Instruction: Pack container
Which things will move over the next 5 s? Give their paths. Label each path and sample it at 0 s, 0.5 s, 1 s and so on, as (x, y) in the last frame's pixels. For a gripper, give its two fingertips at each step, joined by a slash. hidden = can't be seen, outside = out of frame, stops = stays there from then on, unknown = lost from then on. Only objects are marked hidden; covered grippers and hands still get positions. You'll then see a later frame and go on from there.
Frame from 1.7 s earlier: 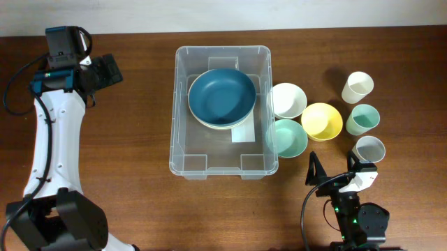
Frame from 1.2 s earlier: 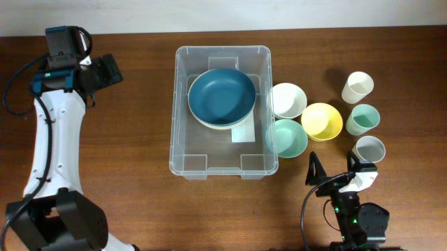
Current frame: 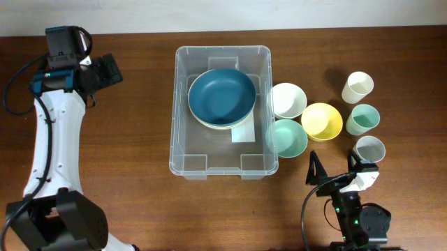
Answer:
robot's right gripper: (314, 152)/(347, 151) (337, 110)/(380, 111) (306, 116)/(340, 118) (303, 128)/(318, 132) (298, 136)/(313, 140) (300, 146)/(310, 149) (300, 145)/(309, 148) (295, 141)/(302, 144) (298, 144)/(303, 146) (302, 149)/(302, 149) (309, 155)/(309, 155)

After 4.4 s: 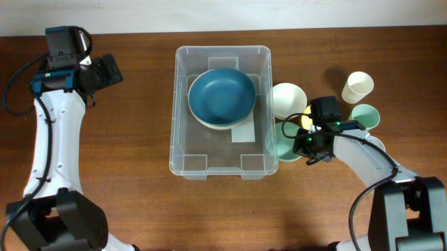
mint green bowl: (286, 142) (287, 146) (289, 150) (290, 152) (290, 152) (290, 152) (290, 152) (290, 152) (292, 153) stops
robot's right gripper: (302, 149)/(302, 149) (307, 158)/(307, 158) (319, 132)/(319, 132) (275, 101)/(275, 101) (220, 124)/(220, 124) (324, 106)/(343, 108) (307, 149)/(321, 154) (305, 156)/(314, 160) (309, 158)/(309, 158) (326, 139)/(326, 139) (308, 146)/(332, 155)

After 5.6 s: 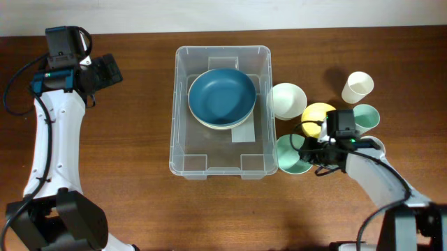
mint green bowl: (293, 154) (290, 151) stops
robot's right gripper: (300, 152)/(313, 156) (305, 155)/(305, 155) (316, 143)/(316, 143) (304, 137)/(338, 142) (297, 148)/(317, 149) (297, 151)/(298, 151) (299, 154)/(299, 154) (311, 148)/(311, 148) (300, 146)/(300, 146) (296, 132)/(319, 138) (308, 133)/(308, 133)

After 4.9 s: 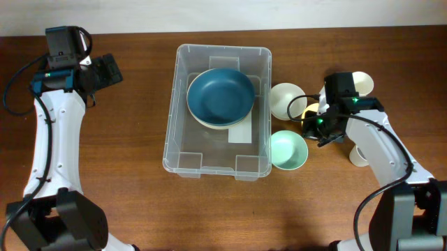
robot's right gripper: (308, 133)/(308, 133) (309, 126)/(309, 126) (314, 120)/(317, 121) (302, 111)/(335, 111) (354, 97)/(392, 106) (383, 136)/(408, 156) (375, 159)/(380, 163) (375, 165)/(375, 165) (380, 158)/(380, 158) (382, 153)/(382, 153) (377, 159)/(377, 159)

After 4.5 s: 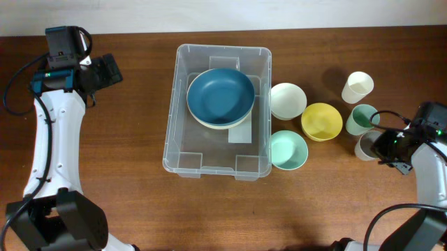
white bowl: (287, 101) (287, 101) (287, 101) (287, 101) (287, 101) (287, 101) (287, 101) (287, 101) (284, 100) (302, 89) (271, 91)
robot's right gripper: (382, 154)/(382, 154) (377, 158)/(377, 158) (367, 150)/(387, 167) (351, 109)/(378, 122) (286, 113)/(318, 112) (293, 110)/(322, 109) (289, 102)/(314, 98) (290, 94)/(313, 90) (293, 99)/(296, 99) (313, 90)/(313, 90) (317, 47)/(317, 47)

